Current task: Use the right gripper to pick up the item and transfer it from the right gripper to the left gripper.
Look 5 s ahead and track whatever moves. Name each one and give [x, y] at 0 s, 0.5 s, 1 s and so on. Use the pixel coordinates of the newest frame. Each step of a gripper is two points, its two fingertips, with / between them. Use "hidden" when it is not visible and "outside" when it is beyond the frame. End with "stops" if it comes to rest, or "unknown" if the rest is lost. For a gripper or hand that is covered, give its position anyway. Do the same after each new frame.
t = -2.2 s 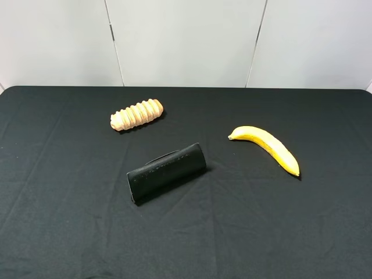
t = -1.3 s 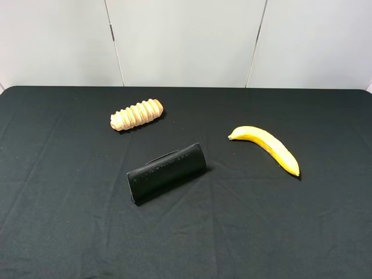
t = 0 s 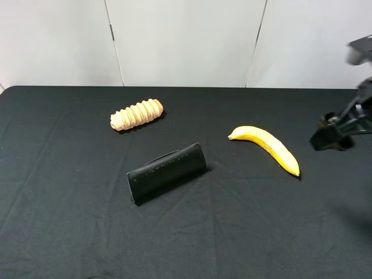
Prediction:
yellow banana: [269, 145] [269, 145] [269, 145] [269, 145] [269, 145] [269, 142] [271, 131] [273, 119] [276, 110] [267, 112] [244, 129]
right gripper: [313, 147]/[327, 131] [283, 153]/[295, 139] [272, 169]/[289, 155] [273, 171]/[290, 156] [275, 172]/[291, 158] [277, 171]/[292, 157] [282, 159]/[295, 145] [287, 146]/[299, 133] [292, 137]/[303, 123] [287, 140]/[298, 125] [272, 157]/[281, 140]

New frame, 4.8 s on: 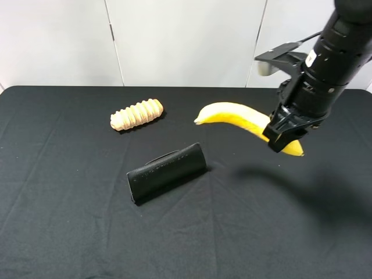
yellow banana: [249, 122] [236, 140] [230, 137] [225, 128] [221, 120] [216, 120] [213, 119] [213, 119] [213, 119] [216, 121] [220, 119]
left gripper: outside outside outside outside [121, 133]/[125, 105] [166, 141]/[170, 111] [181, 147]/[188, 119] [182, 153]/[190, 125] [181, 151]/[185, 121] [183, 146]/[178, 119] [186, 145]/[180, 117]
right gripper: [274, 150]/[284, 134] [268, 167]/[276, 148] [264, 163]/[270, 143] [259, 155]/[265, 133] [256, 146]/[261, 124] [252, 146]/[257, 124] [248, 146]/[253, 124] [247, 147]/[253, 124] [248, 148]/[253, 125] [248, 148]/[254, 125] [246, 141]/[251, 114]

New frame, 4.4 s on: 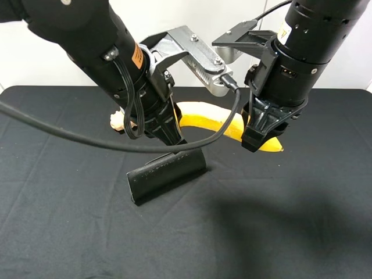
yellow banana: [215, 121] [219, 119] [223, 117] [224, 117] [222, 120] [219, 122] [219, 123] [219, 123] [219, 123] [220, 120] [217, 115]
right gripper: [249, 149]/[254, 127] [246, 142]/[251, 115] [243, 134]/[249, 104] [242, 130]/[247, 98] outside outside outside outside outside outside outside

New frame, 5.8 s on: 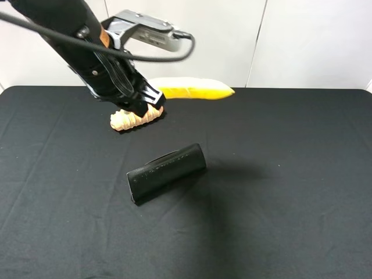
yellow banana: [177, 91] [150, 76] [117, 80] [98, 117] [92, 138] [90, 150] [90, 155] [90, 161] stops
left gripper: [161, 106]/[142, 112] [139, 87]/[122, 100] [109, 88]/[92, 104] [94, 125]/[77, 142] [90, 150]/[74, 167] [88, 163]/[68, 180] [86, 167]/[52, 181] [84, 170]/[35, 183] [51, 154]/[7, 165] outside outside

